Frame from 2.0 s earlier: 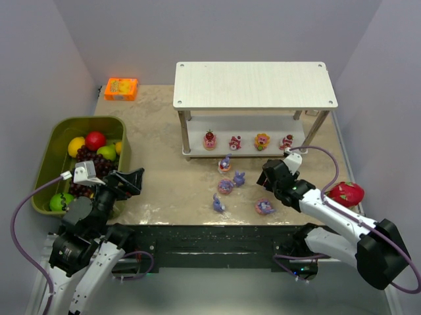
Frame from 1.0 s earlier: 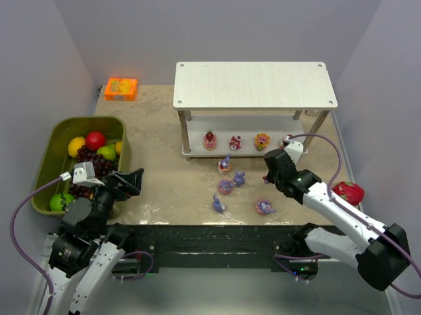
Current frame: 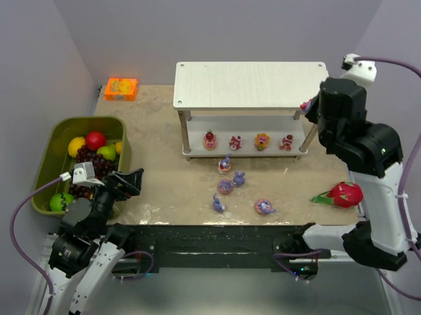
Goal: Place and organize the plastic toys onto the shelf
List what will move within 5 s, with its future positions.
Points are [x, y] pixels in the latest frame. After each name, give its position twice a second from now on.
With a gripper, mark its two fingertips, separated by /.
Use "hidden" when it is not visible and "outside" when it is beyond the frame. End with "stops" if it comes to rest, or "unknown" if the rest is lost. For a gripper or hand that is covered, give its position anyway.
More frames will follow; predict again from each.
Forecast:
purple bunny toy with red accessory: [310, 105] hidden hidden hidden [312, 89] stops
robot's right gripper: [316, 99]/[320, 100] [317, 82]/[321, 84] [314, 81]/[318, 82] [314, 81]/[321, 83] [310, 83]/[322, 85] [306, 80]/[331, 85] [304, 109]/[328, 114] [282, 162]/[301, 166] [264, 184]/[279, 189] [238, 189]/[251, 188] [220, 193]/[234, 190]

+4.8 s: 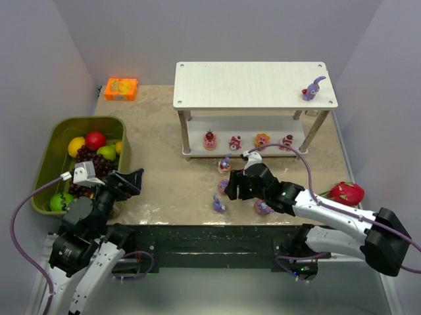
purple bunny toy in pink cup: [226, 186] hidden hidden hidden hidden hidden [253, 120] [274, 88] [282, 88] [290, 88] [290, 91]
robot's right gripper: [225, 191]/[239, 188] [215, 187]/[231, 187] [219, 184]/[233, 186] [220, 184]/[230, 185] [224, 182]/[232, 182] [228, 157]/[237, 156] [260, 118]/[271, 117] [267, 90]/[279, 89] [276, 87]/[287, 86] [285, 87]/[295, 86] [285, 91]/[295, 90]

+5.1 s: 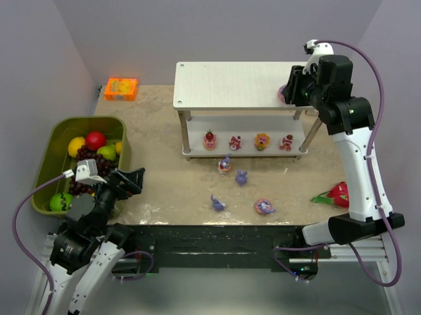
robot's right gripper: [285, 91]/[295, 91] [287, 90]/[297, 90] [286, 87]/[303, 87] [289, 86]/[310, 86] [277, 128]/[293, 124] [238, 177]/[250, 172] [221, 192]/[234, 186] [230, 198]/[231, 197] [228, 203]/[228, 203] [222, 208]/[222, 208] [215, 218]/[215, 218]

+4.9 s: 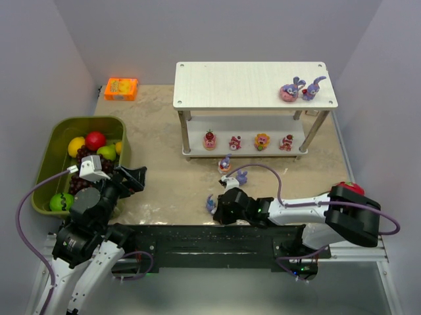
purple bunny toy with blue bow: [211, 205] [212, 207] hidden hidden hidden hidden hidden hidden hidden [268, 88] [268, 88]
robot's right gripper: [214, 218]/[214, 218] [212, 217]/[222, 212] [209, 213]/[222, 203] [204, 210]/[216, 200] [206, 205]/[209, 203] [207, 181]/[215, 177] [255, 107]/[265, 108] [264, 91]/[274, 94] [271, 85]/[280, 89] [267, 83]/[275, 87] [264, 81]/[277, 87]

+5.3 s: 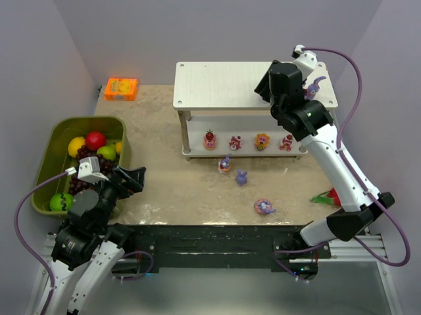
robot's left gripper: [123, 173]/[143, 167] [123, 173]/[143, 167] [123, 173]/[143, 167] [123, 173]/[143, 167] [123, 173]/[143, 167] [123, 173]/[143, 167] [123, 173]/[143, 167] [123, 173]/[143, 167] [148, 168]/[166, 167] [176, 174]/[192, 175] [186, 184]/[202, 186]
robot's right gripper: [264, 81]/[278, 88] [263, 80]/[277, 87] [264, 79]/[278, 86] [271, 88]/[288, 93] [272, 141]/[290, 143] [244, 178]/[259, 177] [222, 182]/[236, 176] [220, 165]/[234, 160] [256, 169]/[263, 170] [251, 178]/[252, 178] [242, 180]/[243, 180]

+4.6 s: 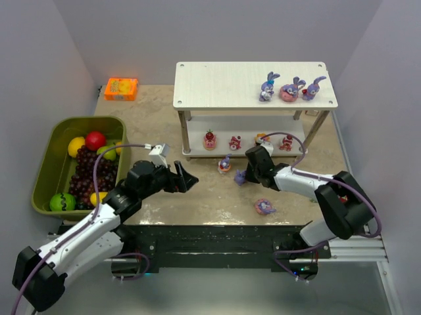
small plain purple bunny toy: [240, 177] [234, 177] [232, 178] [232, 179] [232, 181] [232, 182] hidden hidden hidden hidden hidden
robot's left gripper: [181, 177]/[197, 179] [186, 184]/[203, 184] [184, 185]/[201, 185] [183, 187]/[200, 187] [182, 188]/[199, 188] [181, 189]/[199, 188] [179, 186]/[196, 187] [180, 184]/[197, 186] [180, 183]/[197, 185] [172, 179]/[190, 180] [149, 173]/[170, 173]
robot's right gripper: [247, 175]/[248, 175] [240, 184]/[241, 184] [244, 185]/[244, 185] [239, 173]/[240, 173] [236, 178]/[237, 178] [237, 183]/[240, 183] [227, 186]/[242, 183] [223, 180]/[237, 174] [225, 181]/[233, 177] [225, 165]/[234, 162] [239, 110]/[250, 109]

